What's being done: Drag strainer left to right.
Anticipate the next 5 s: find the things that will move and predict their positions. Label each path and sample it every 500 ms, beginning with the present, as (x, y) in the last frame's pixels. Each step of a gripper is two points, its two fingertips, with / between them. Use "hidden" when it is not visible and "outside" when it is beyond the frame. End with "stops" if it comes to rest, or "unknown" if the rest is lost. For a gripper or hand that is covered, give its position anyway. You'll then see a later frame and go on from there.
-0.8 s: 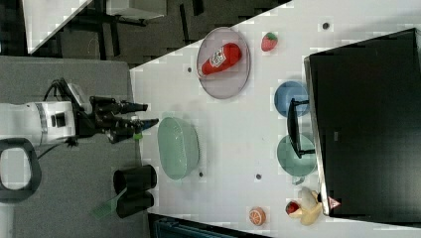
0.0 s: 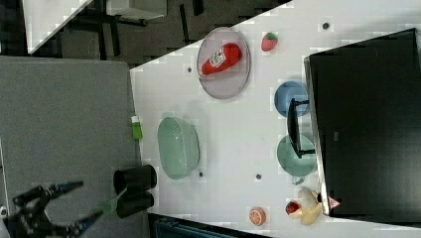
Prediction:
green strainer: (178, 148) (178, 148) (178, 148) (178, 148) (179, 148) (186, 147) (194, 145) (203, 144) (220, 143) (237, 142) (247, 144)
black robot gripper: (84, 183)/(103, 212) (113, 165)/(128, 191) (143, 147)/(153, 169) (165, 141)/(171, 163) (185, 141)/(188, 164) (193, 136)/(195, 161) (201, 132)/(202, 158) (212, 128)/(212, 155) (231, 125)/(231, 154) (249, 121)/(249, 153) (263, 123)/(262, 155)

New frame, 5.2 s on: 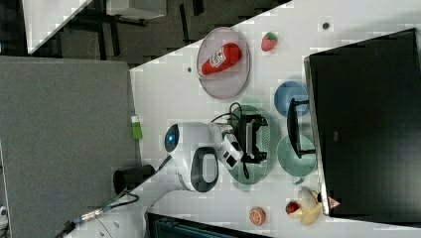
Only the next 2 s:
black robot gripper: (268, 124)/(267, 156) (246, 125)/(249, 157) (194, 126)/(205, 155) (162, 140)/(176, 168) (146, 148)/(162, 176)

